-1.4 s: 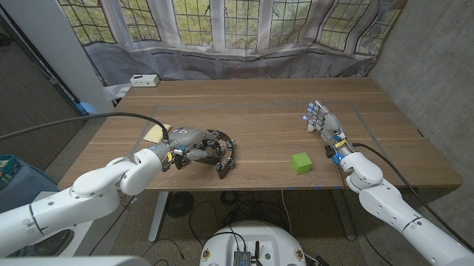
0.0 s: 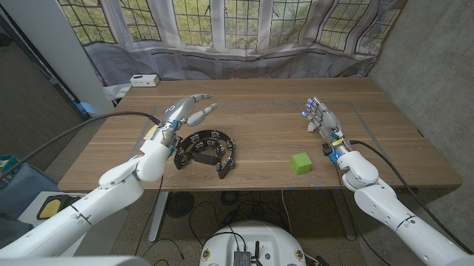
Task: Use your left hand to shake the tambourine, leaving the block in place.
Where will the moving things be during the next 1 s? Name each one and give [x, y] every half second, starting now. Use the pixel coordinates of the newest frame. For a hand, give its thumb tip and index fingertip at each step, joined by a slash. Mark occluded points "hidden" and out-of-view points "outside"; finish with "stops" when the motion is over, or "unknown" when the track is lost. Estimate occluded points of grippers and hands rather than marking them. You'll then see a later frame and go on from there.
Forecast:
left robot hand: [217, 105]/[211, 97] [208, 94]/[204, 91] [194, 88]/[198, 89]

